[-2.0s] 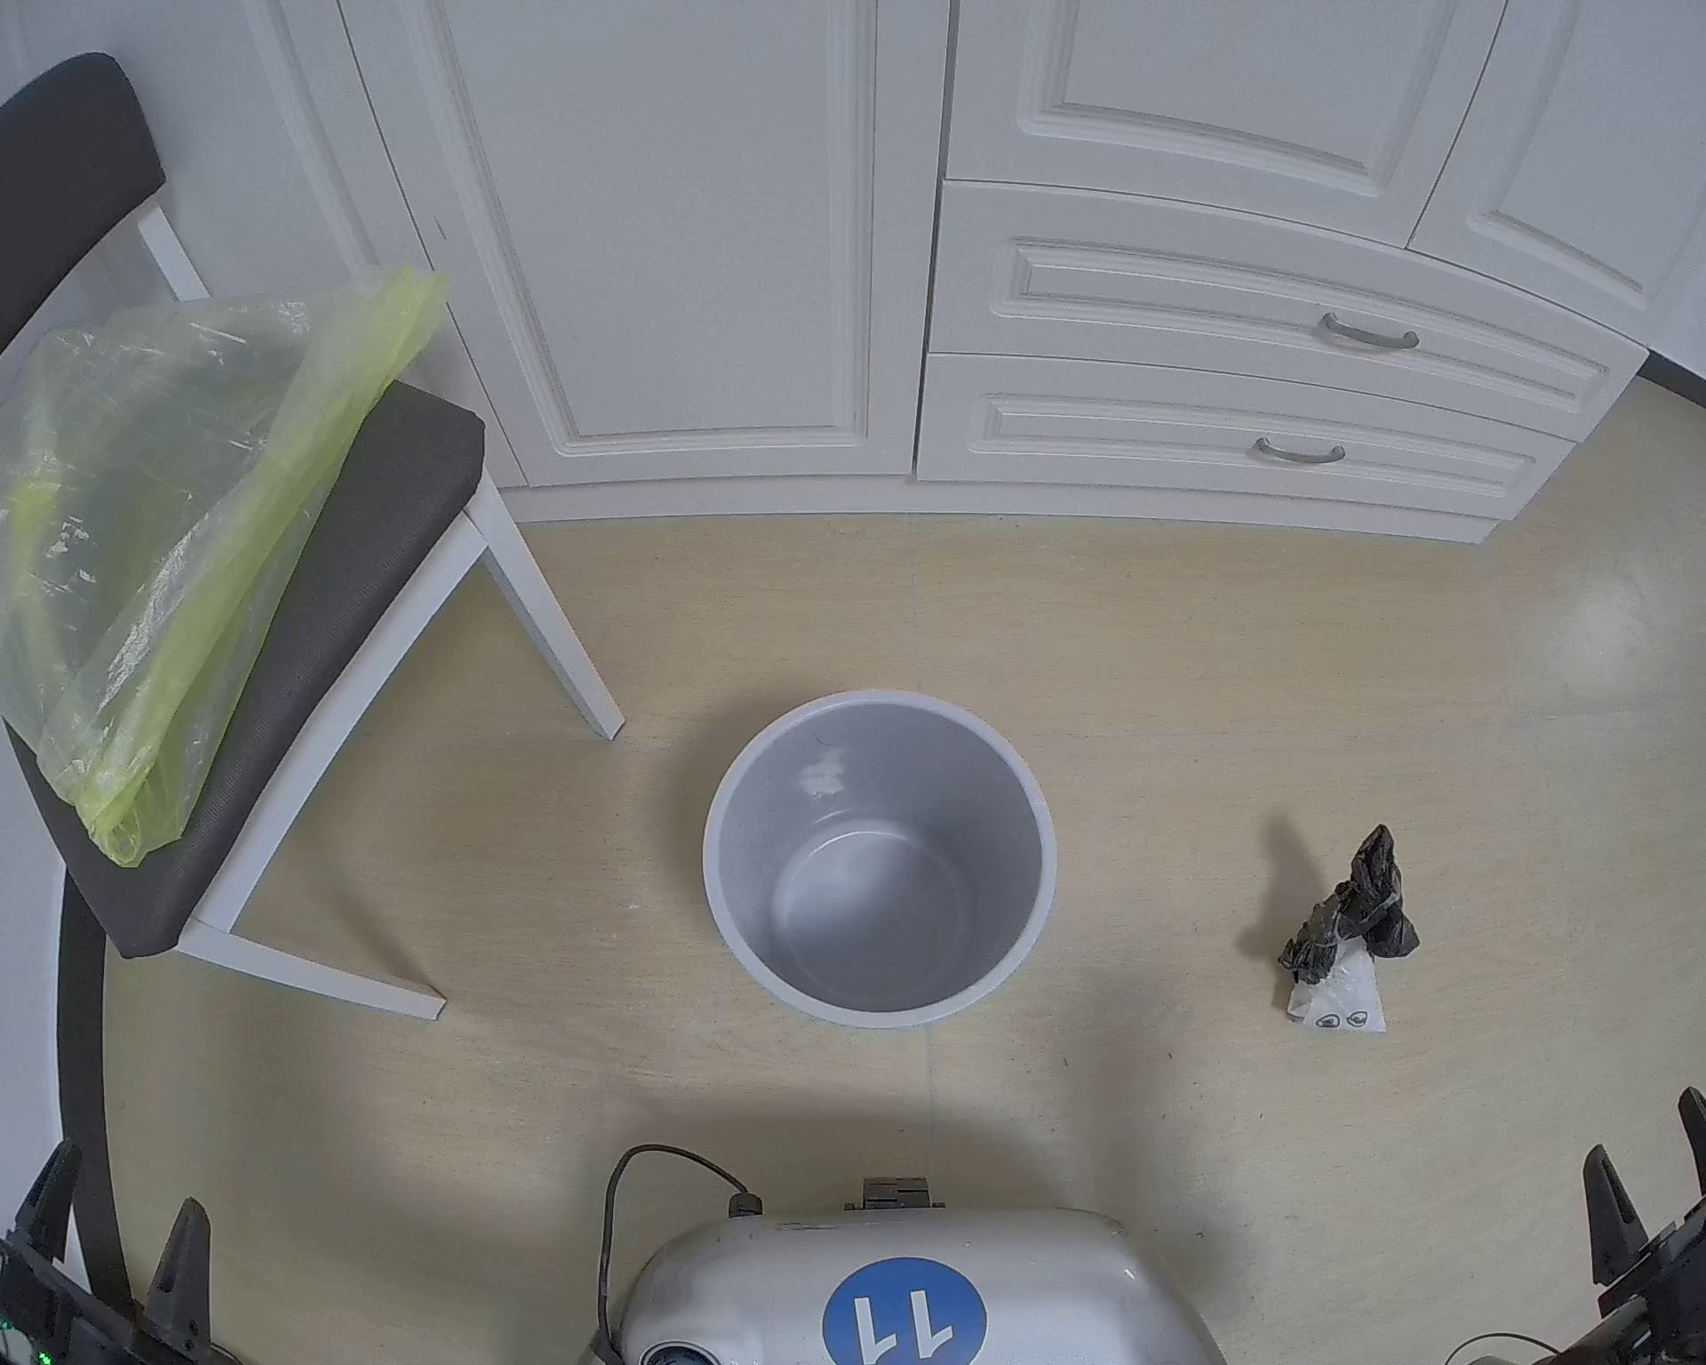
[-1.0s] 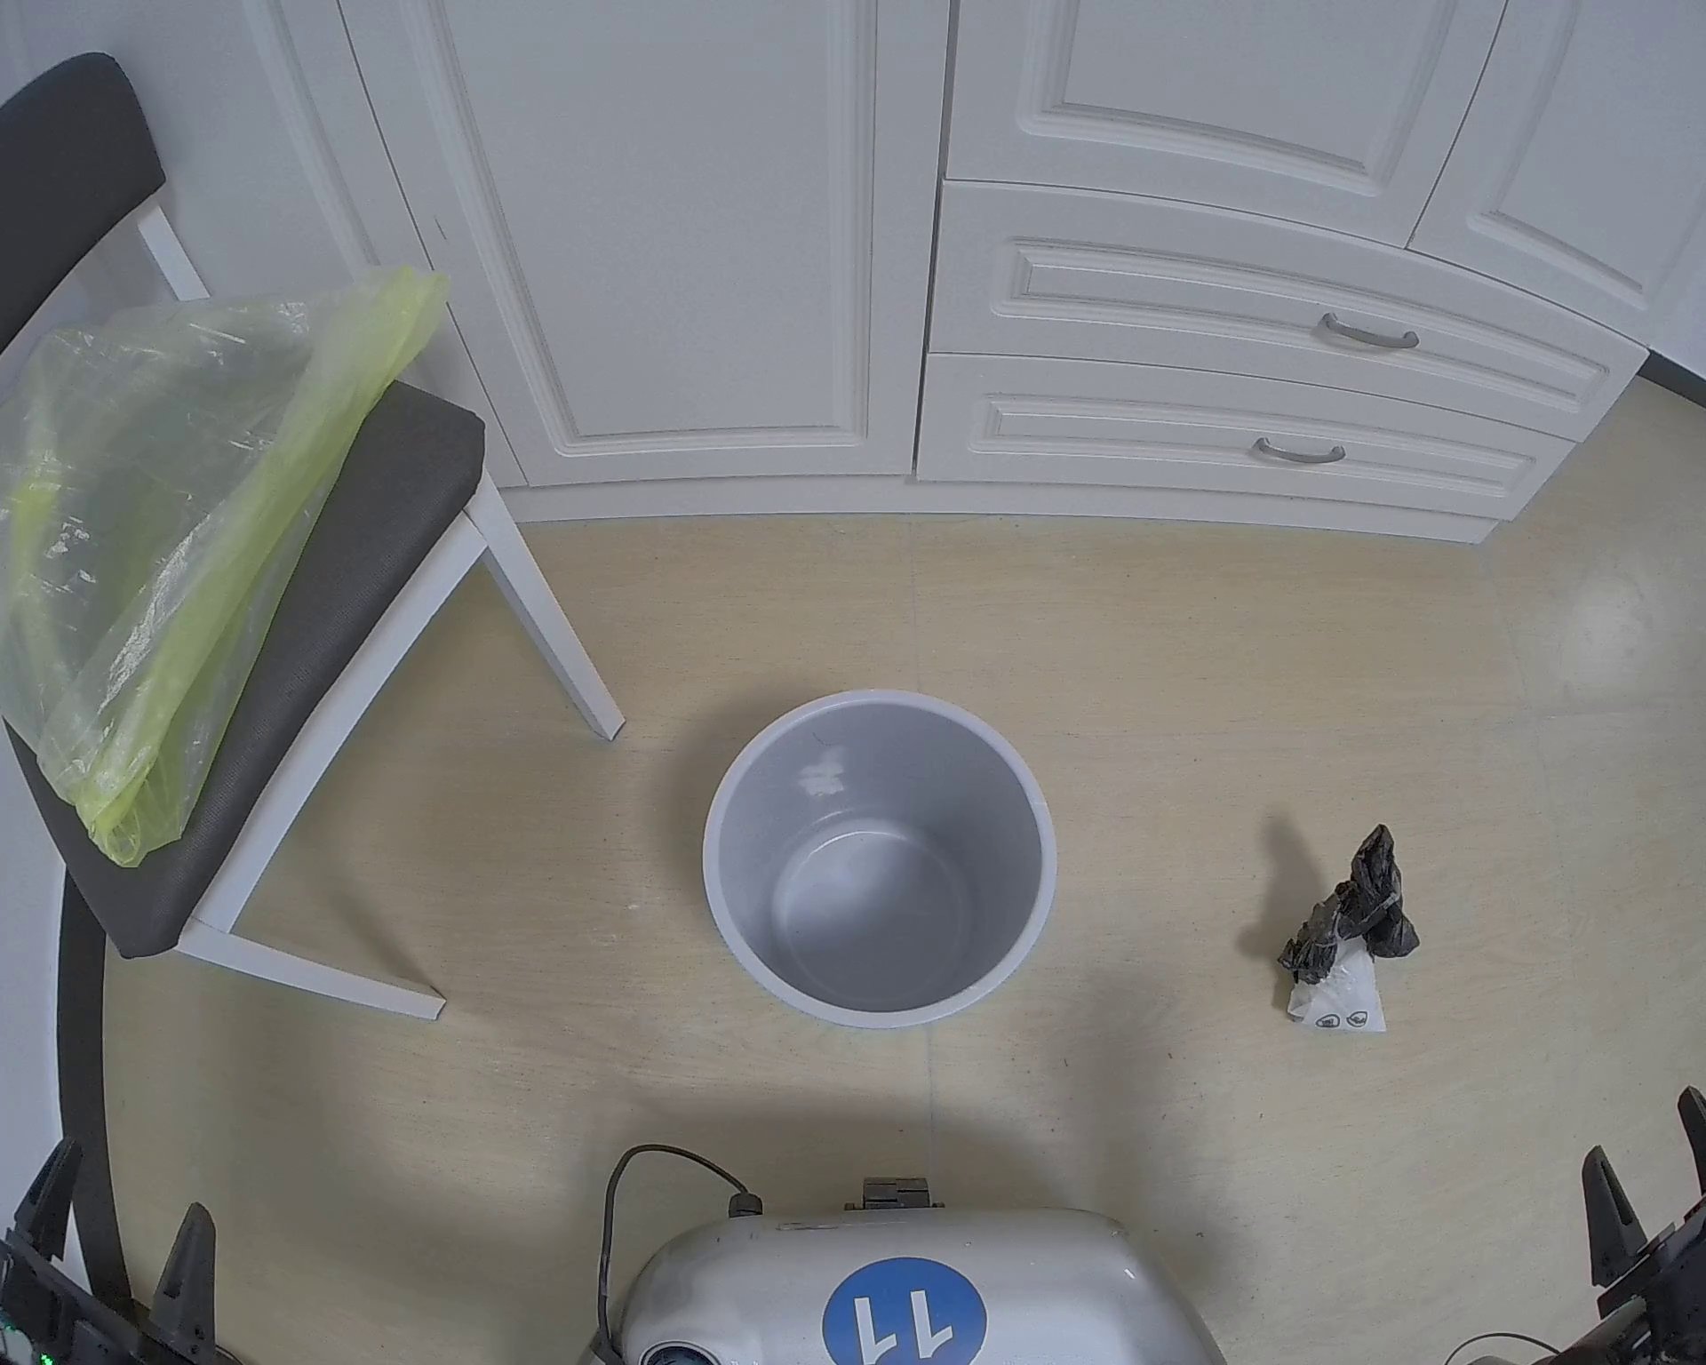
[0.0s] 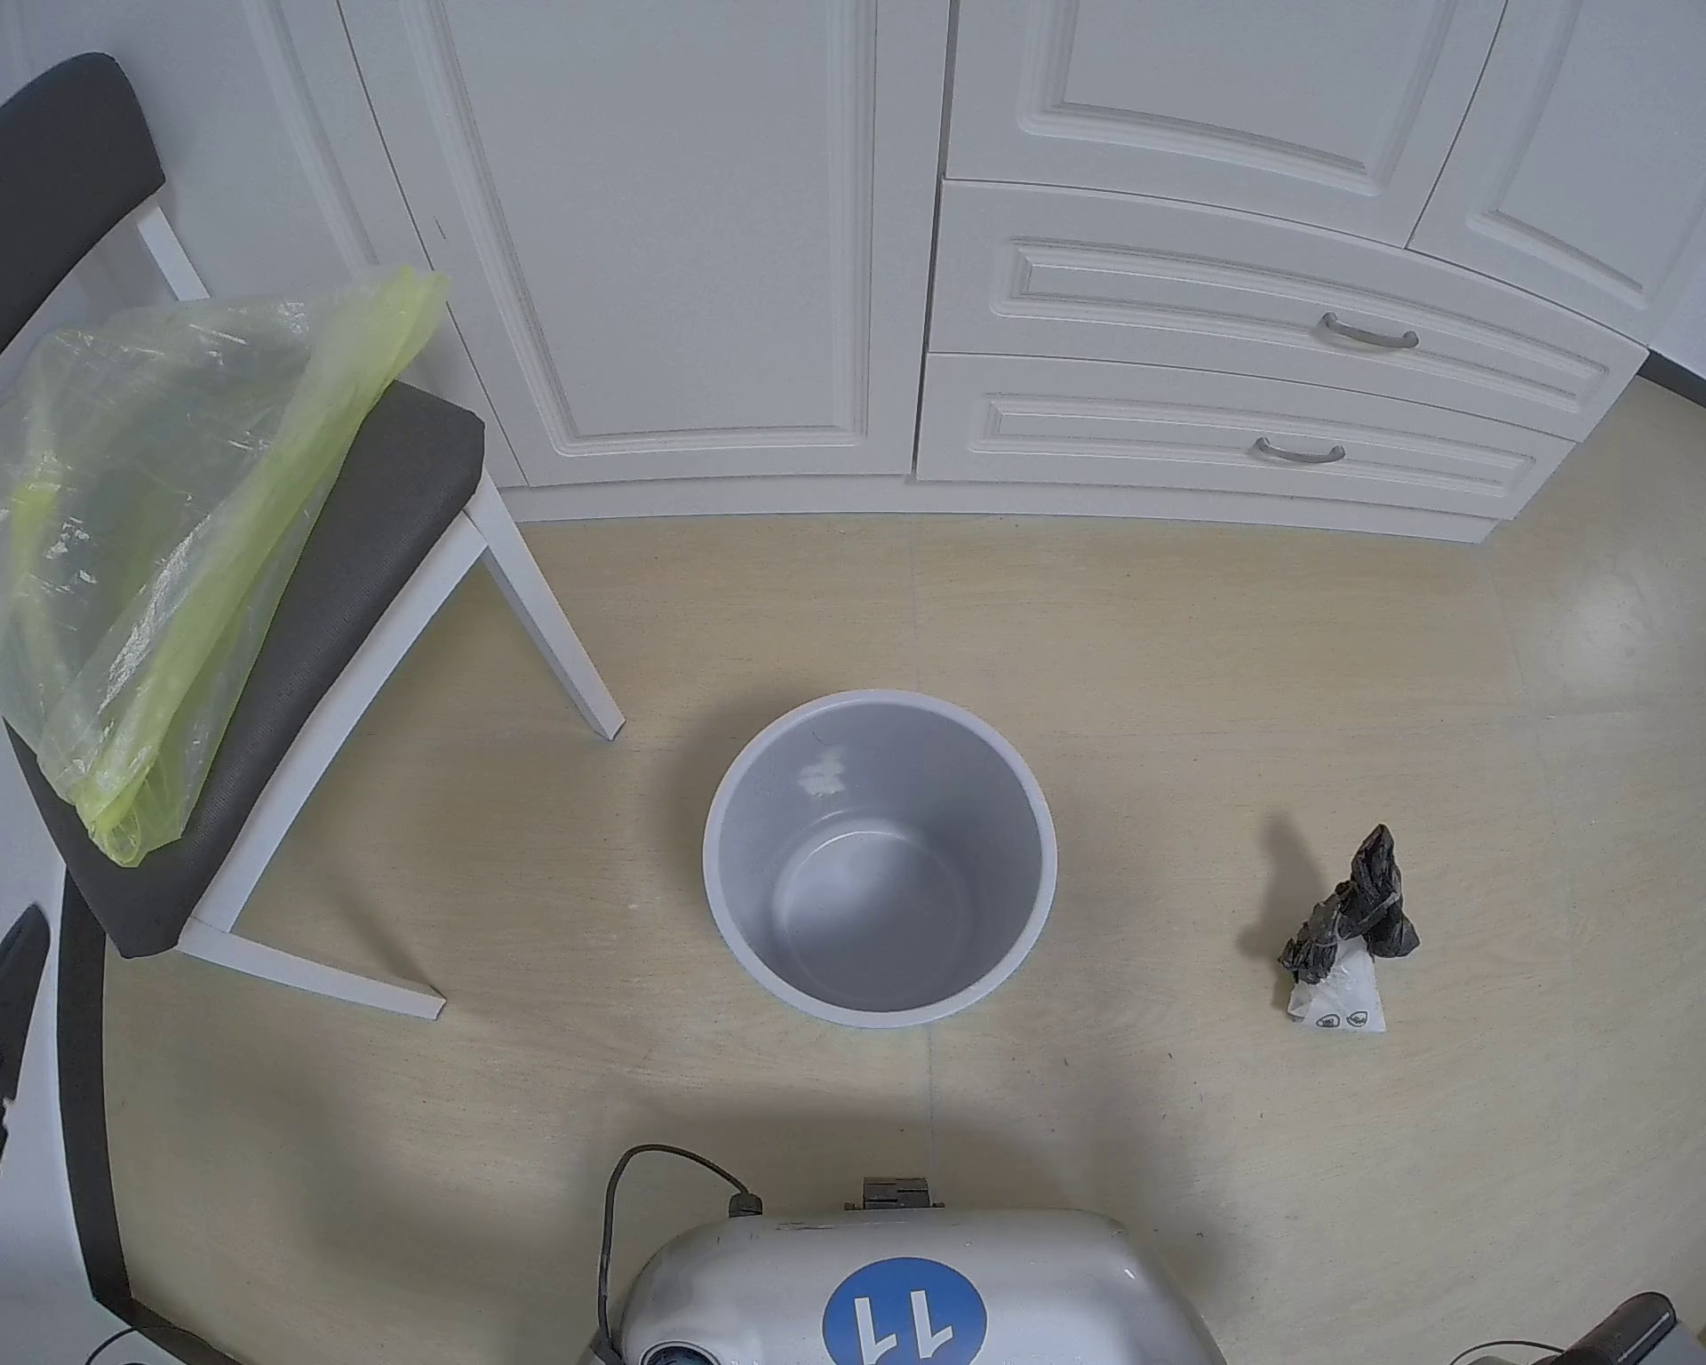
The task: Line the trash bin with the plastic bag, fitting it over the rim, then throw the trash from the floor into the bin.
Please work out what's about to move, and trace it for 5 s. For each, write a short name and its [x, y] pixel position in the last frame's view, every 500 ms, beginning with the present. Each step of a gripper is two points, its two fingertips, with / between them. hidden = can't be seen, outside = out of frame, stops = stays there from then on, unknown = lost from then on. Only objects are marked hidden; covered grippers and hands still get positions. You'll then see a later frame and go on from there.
robot's left gripper: outside/[35, 921] [54, 680]/[190, 750] [135, 573]/[260, 669] [81, 540]/[203, 630] [68, 536]/[191, 627] [90, 546]/[217, 632] [60, 569]/[180, 656] outside/[77, 660] outside/[92, 650] [101, 564]/[234, 683] [239, 623]/[383, 749]
robot's right gripper: outside [1662, 709]/outside [1603, 707]/[1686, 717] [1596, 715]/[1680, 724] [1596, 716]/[1680, 724] [1590, 729]/[1676, 732] [1584, 741]/[1671, 742] stops

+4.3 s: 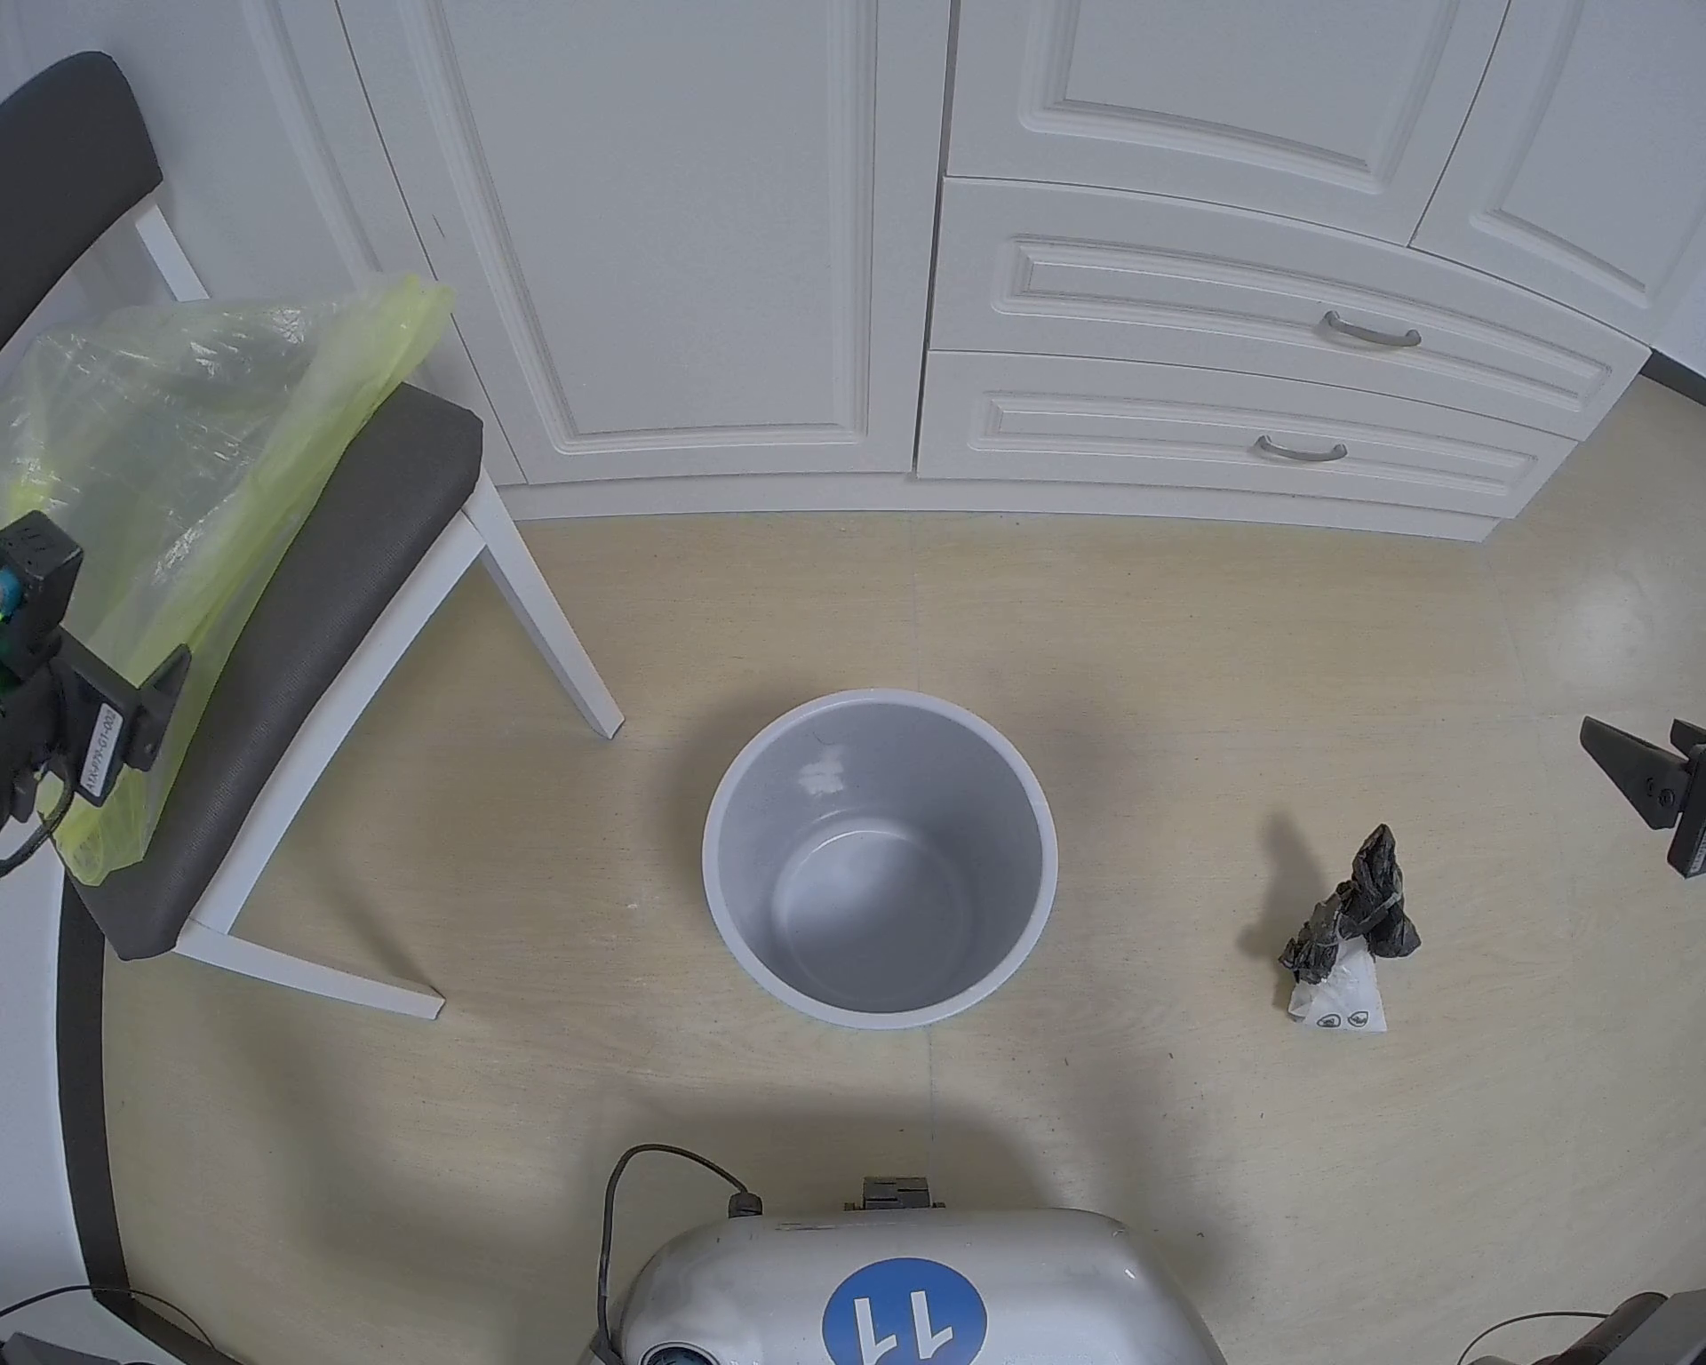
robot's left gripper: [47, 547]/[179, 655] [191, 595]/[335, 716] [214, 644]/[348, 756] [124, 606]/[251, 691] [64, 560]/[185, 626] [74, 537]/[197, 603] [109, 488]/[235, 551] [131, 490]/[251, 559] [105, 481]/[222, 547] [117, 459]/[227, 539] [157, 482]/[217, 526]

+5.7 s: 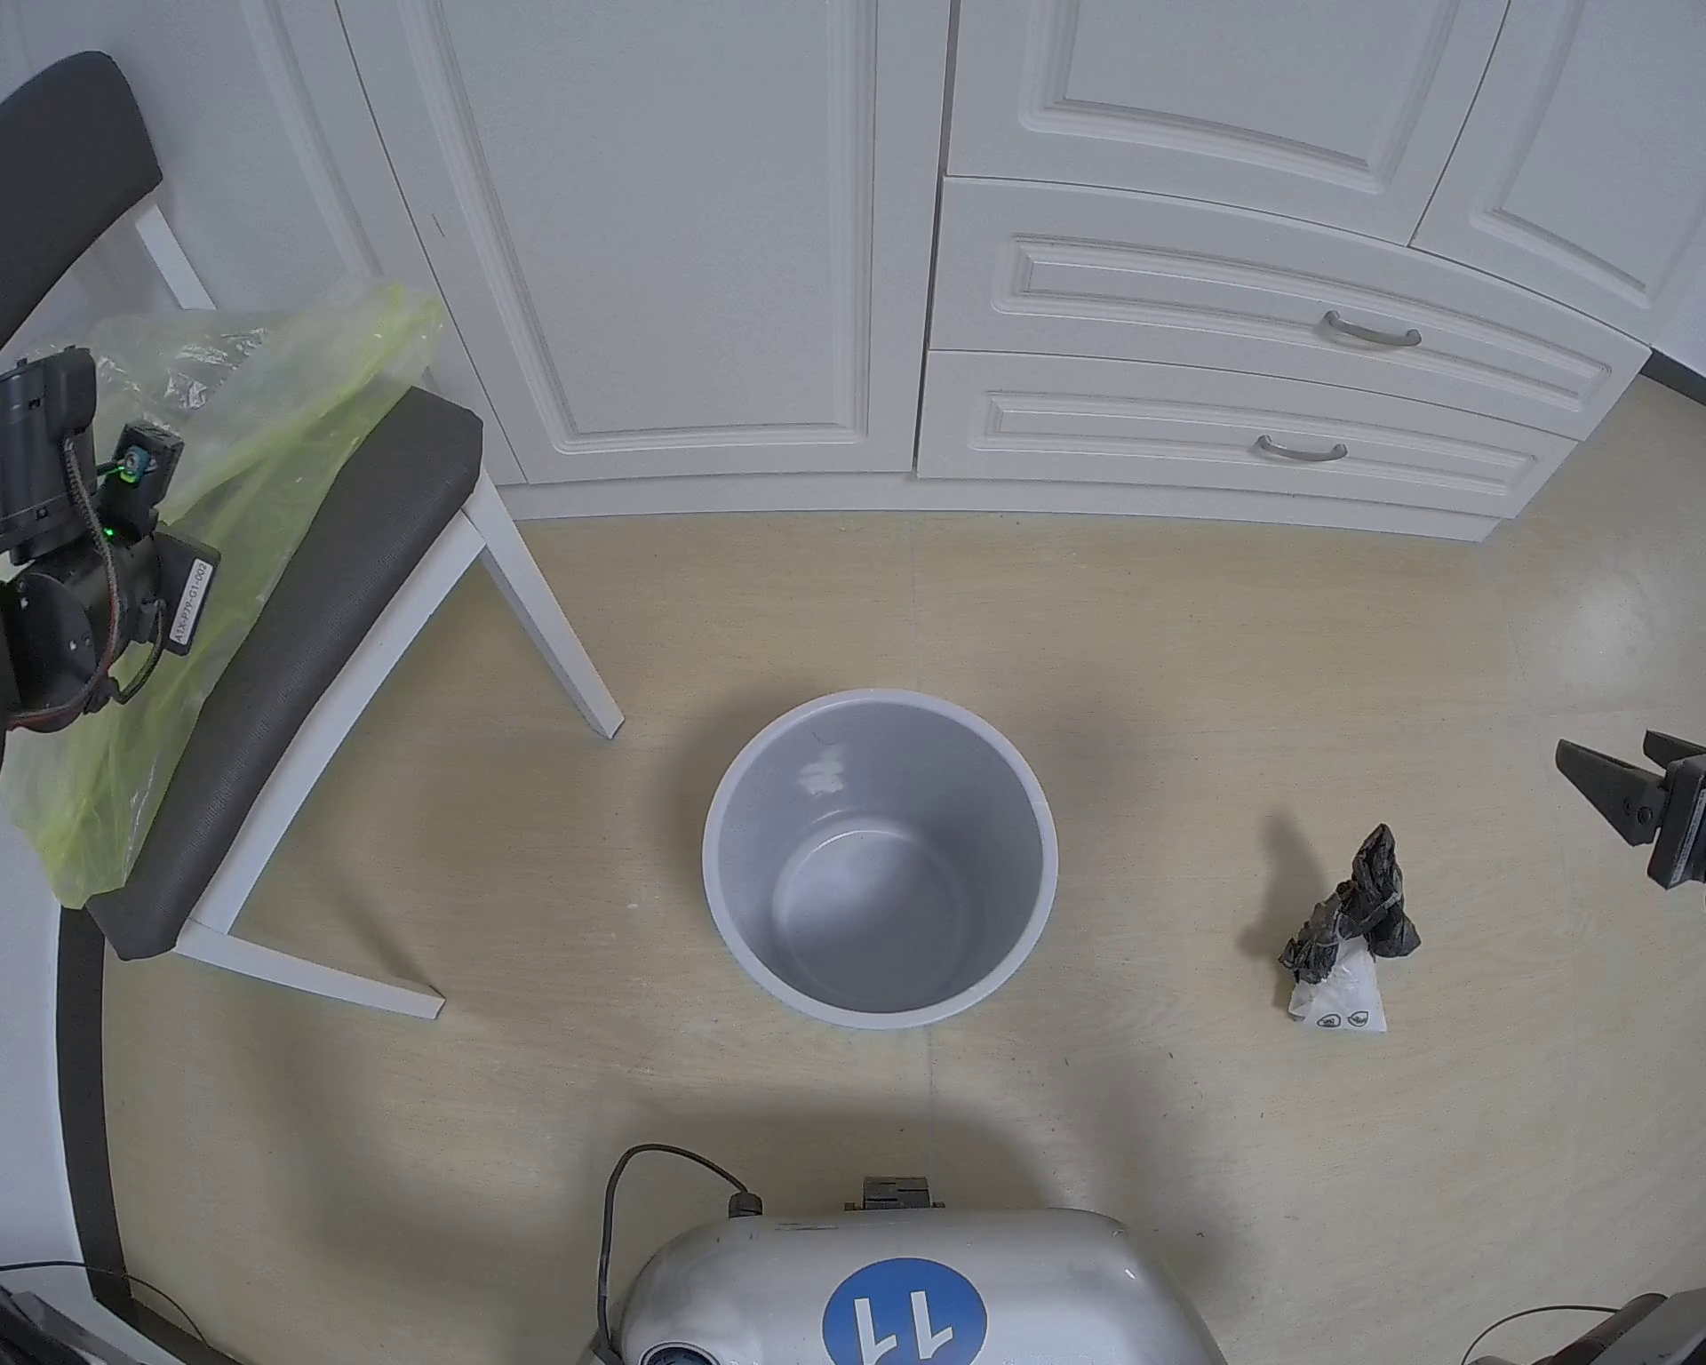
yellow plastic bag: [168, 552] [232, 594] [297, 636] [359, 616] [448, 540] [547, 552] [558, 603] [515, 629] [502, 632] [533, 687] [559, 714]
robot's left gripper: [149, 531]/[156, 534] [219, 535]/[227, 533] [346, 487]/[352, 480] [274, 246]/[276, 234] [214, 138]/[212, 123] [178, 161]/[172, 146] [187, 168]/[181, 153] [196, 171]/[191, 156] [173, 175]/[167, 160] [136, 257]/[125, 244] [50, 231]/[36, 219]
robot's right gripper: [1562, 758]/[1645, 749] [1502, 841]/[1591, 796] [1370, 933]/[1463, 866] [1137, 838]/[1244, 845] [889, 795]/[1028, 823] [871, 756]/[1005, 790] [1014, 983]/[1141, 893] [1075, 891]/[1164, 846] [916, 835]/[1043, 833] [883, 848]/[1019, 849] [884, 868]/[1025, 861]

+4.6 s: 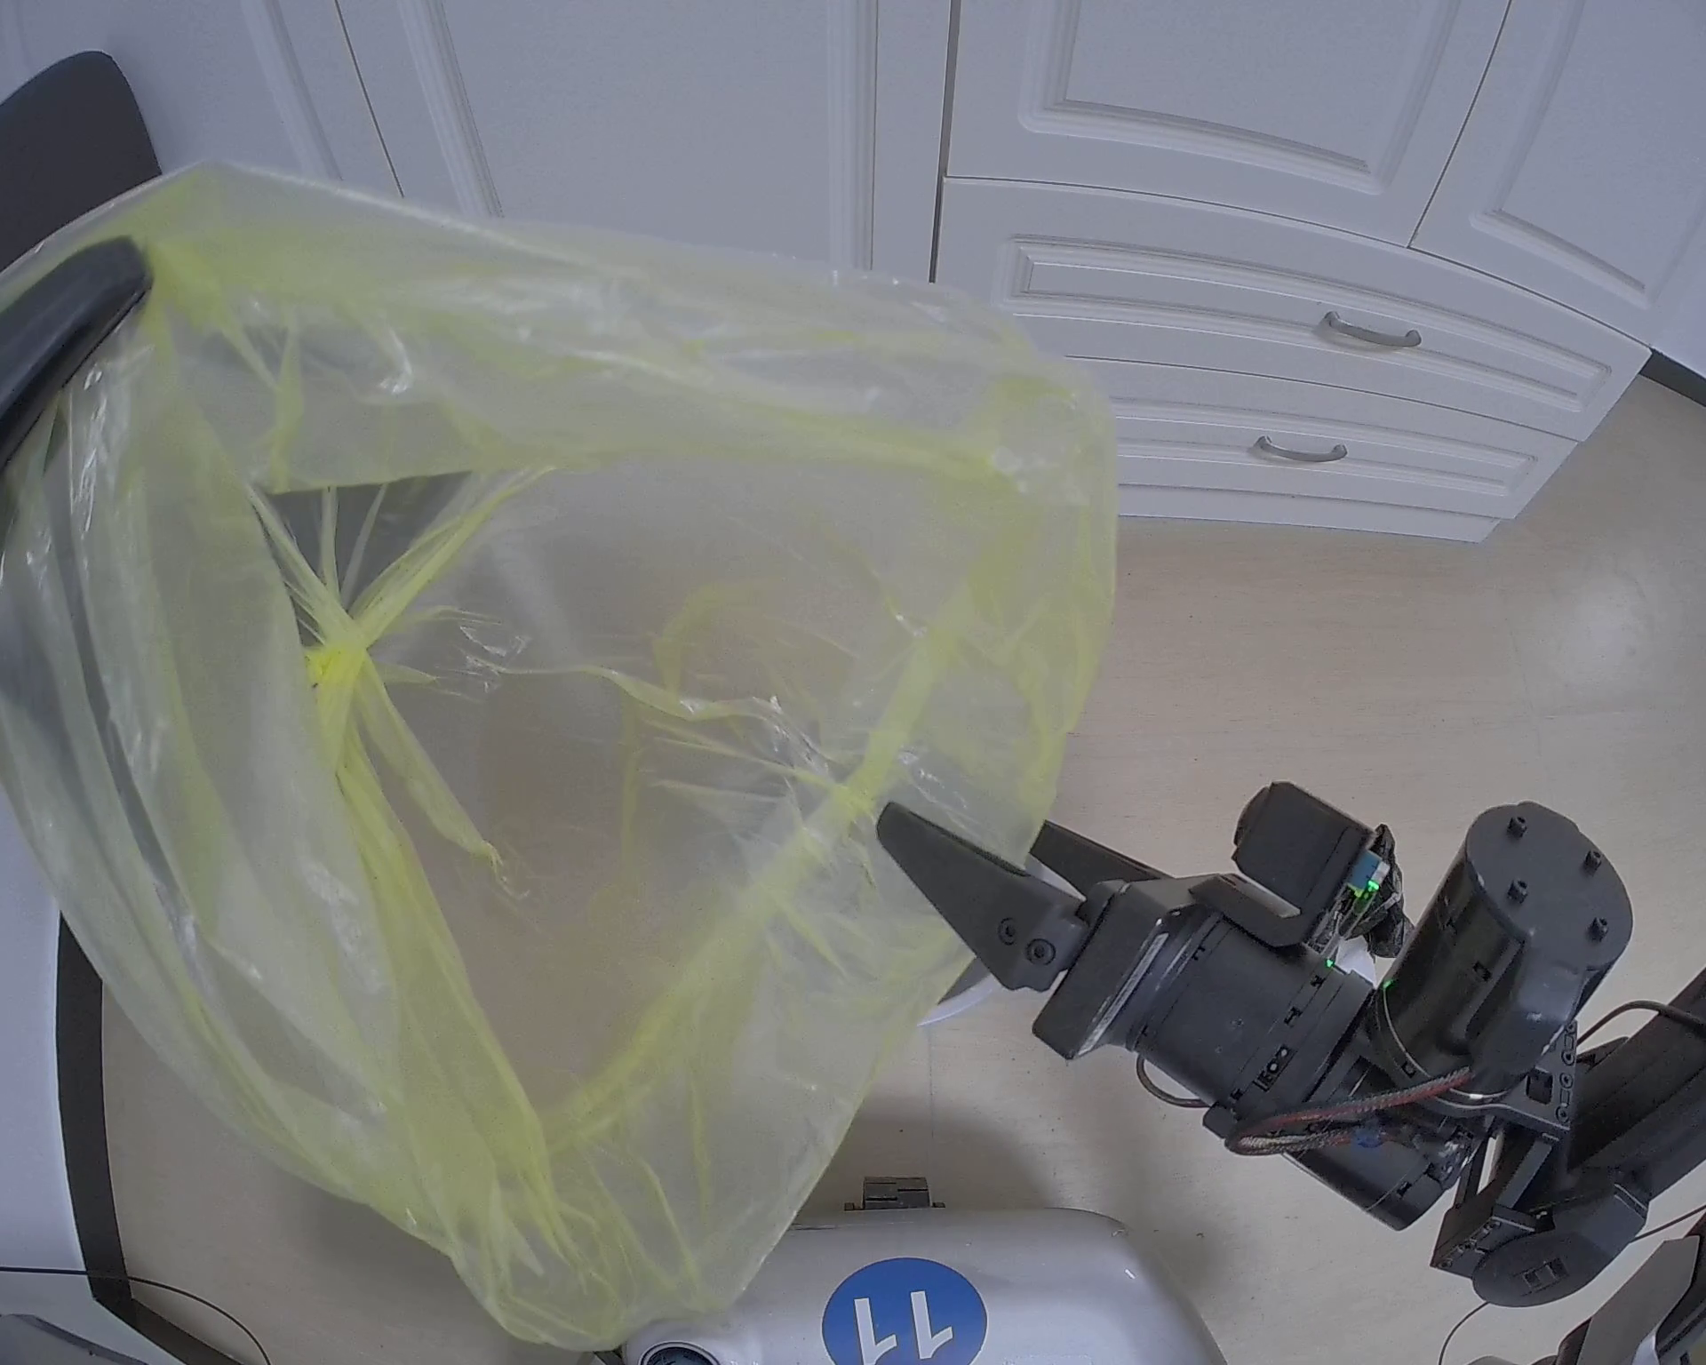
yellow plastic bag: [541, 701] [563, 717] [585, 734] [622, 747] [719, 749] [815, 750] [900, 753] [932, 760] [956, 760] [974, 758] [957, 721]
robot's left gripper: [125, 276]/[114, 263] [44, 249]/[30, 238] [38, 271]/[22, 260] [253, 423]/[242, 414] [613, 589]/[621, 575] [572, 669]/[697, 627] [596, 775]/[743, 769] [538, 771]/[696, 794] [537, 823]/[701, 887] [610, 923]/[755, 1007] [594, 956]/[731, 1058]
robot's right gripper: [889, 833]/[1026, 837] [880, 859]/[1019, 852] [884, 915]/[918, 910] [1019, 761]/[1025, 761] [1089, 694]/[1096, 695] [1091, 700]/[1097, 700] [1091, 699]/[1097, 700] [1085, 708]/[1091, 708] [1071, 717]/[1078, 717] [1080, 624]/[1087, 626] [945, 513]/[954, 516]

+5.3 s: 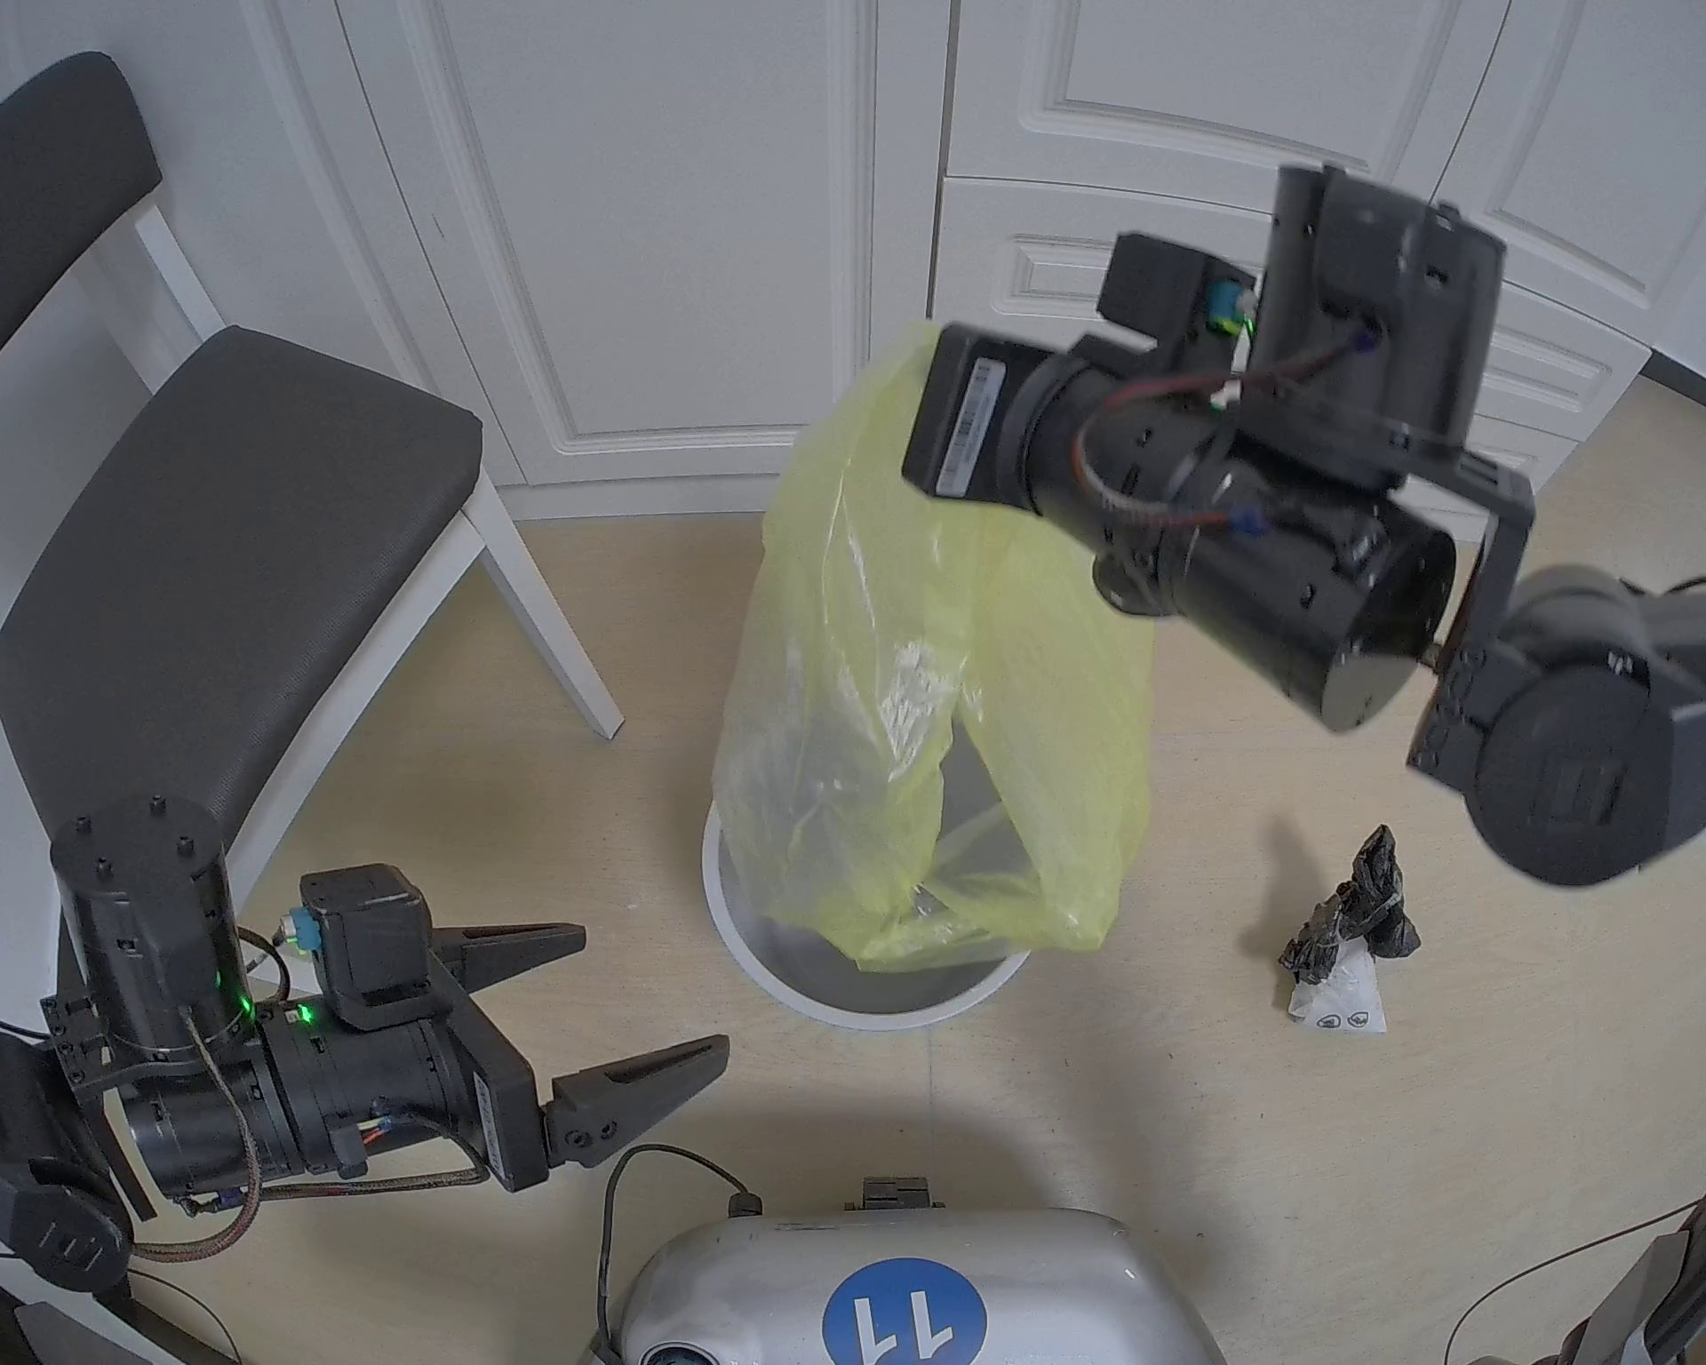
yellow plastic bag: [938, 672] [912, 501] [946, 400] [956, 349] [889, 355] [797, 371] [783, 389] [768, 406] [828, 531] [938, 728] [977, 751]
robot's left gripper: [582, 943]/[719, 1052] [637, 823]/[773, 862] [704, 846]/[839, 851] [736, 825]/[847, 790] [747, 815]/[851, 764] [705, 745]/[798, 679] [657, 703]/[737, 623] [692, 646]/[697, 639] [661, 651]/[665, 646] [645, 665]/[650, 662] [587, 693]/[595, 691]
robot's right gripper: [922, 364]/[932, 366] [1019, 216]/[1030, 219] [1061, 75]/[1072, 80] [1016, 1]/[1028, 8] outside outside outside outside [1046, 281]/[1058, 286] [1292, 734]/[1300, 731] [1415, 824]/[1423, 820]

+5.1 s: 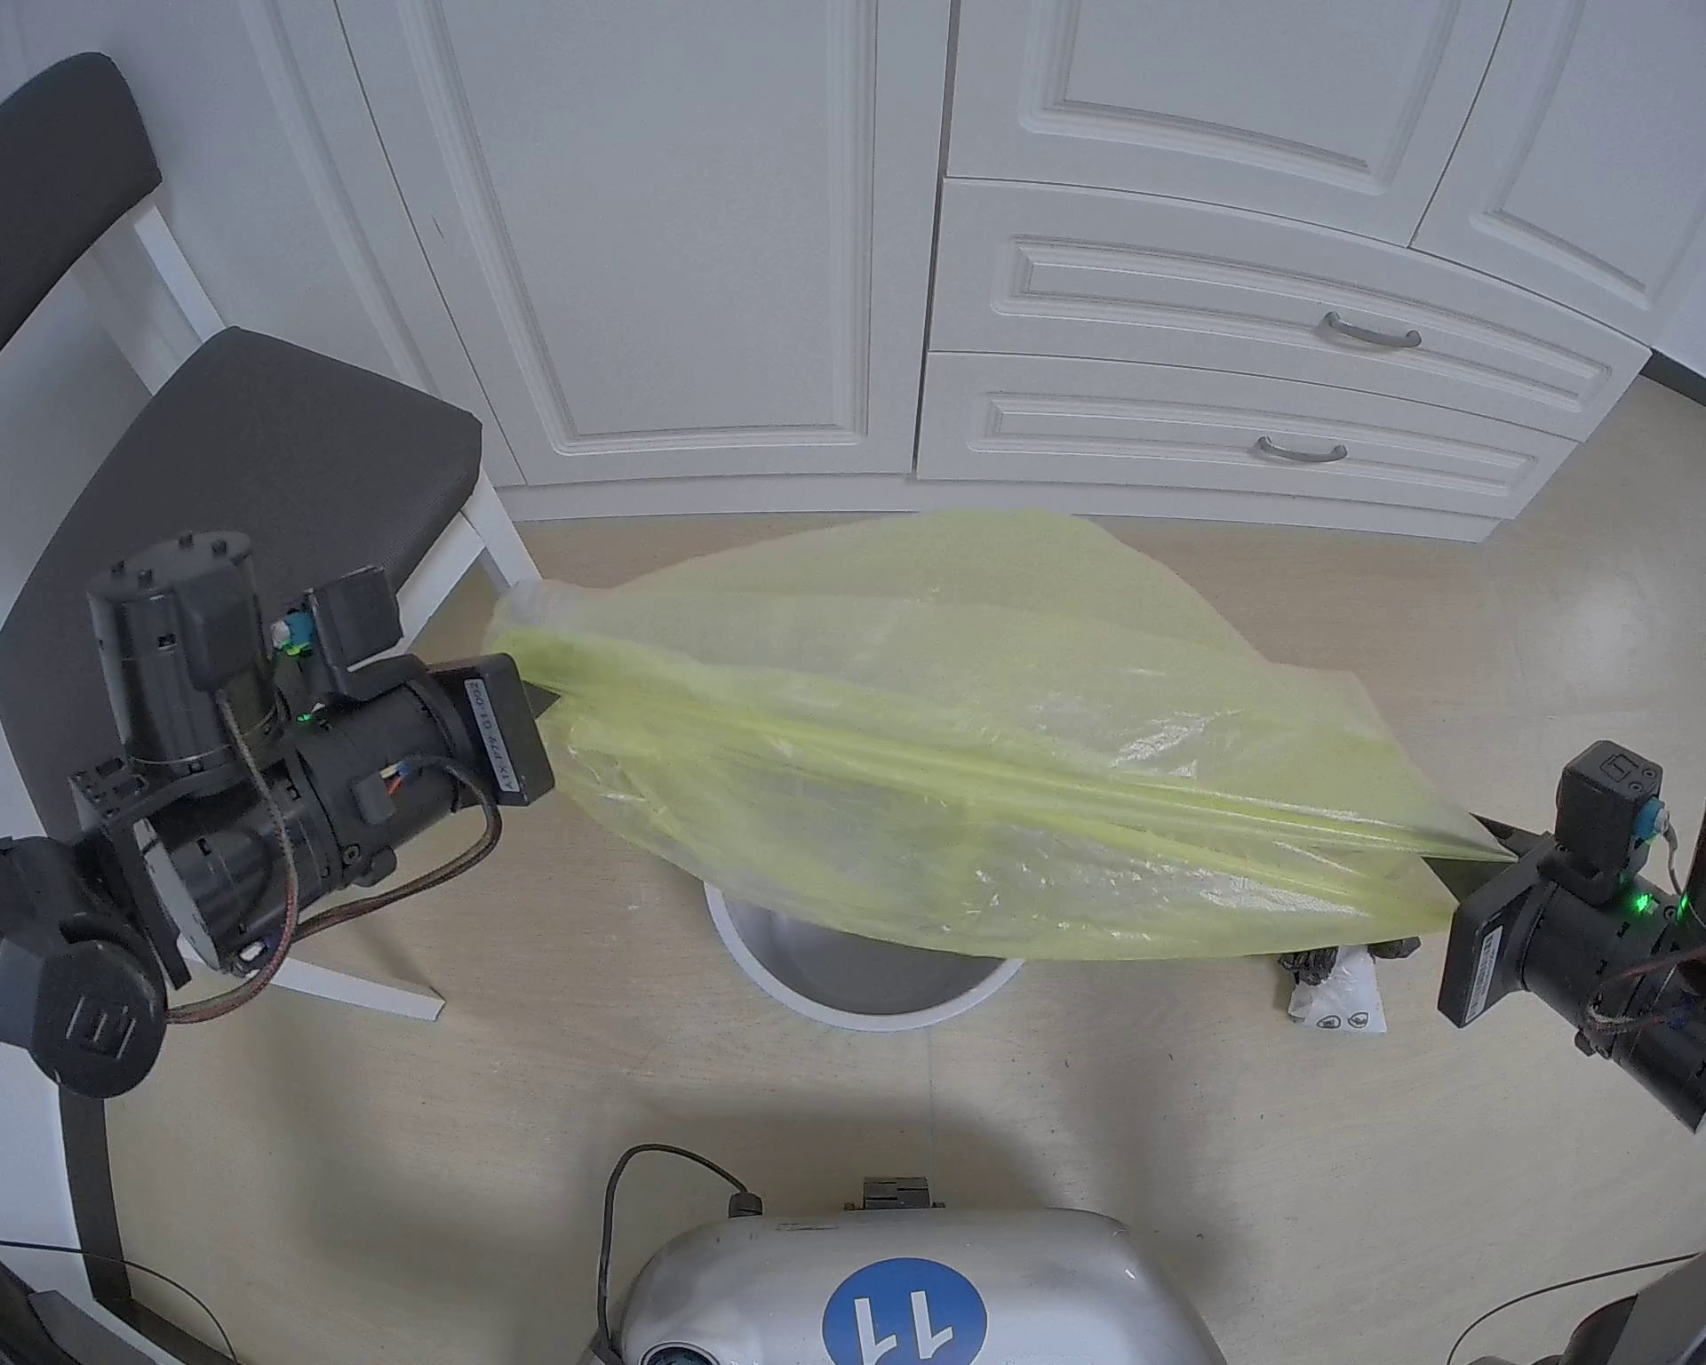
yellow plastic bag: [981, 747] [925, 800] [922, 797] [920, 794] [946, 747] [949, 780] [960, 760] [973, 728] [975, 734] [969, 765] [965, 792]
robot's left gripper: [568, 661]/[576, 659] [555, 700]/[562, 701] [550, 696]/[556, 697] [617, 696]/[624, 698] [722, 685]/[730, 688] [806, 737]/[813, 739] [790, 743]/[798, 744] [671, 740]/[677, 741] [648, 760]/[654, 762] [645, 756]/[651, 758] [710, 802]/[717, 804]
robot's right gripper: [1417, 829]/[1424, 825] [1370, 889]/[1377, 884] [1352, 867]/[1360, 863] [1339, 855]/[1347, 850] [1289, 733]/[1297, 730] [1180, 749]/[1189, 746] [1188, 755]/[1196, 753] [1351, 699]/[1358, 697] [1376, 750]/[1383, 748] [1370, 774]/[1377, 771] [1306, 731]/[1313, 728]

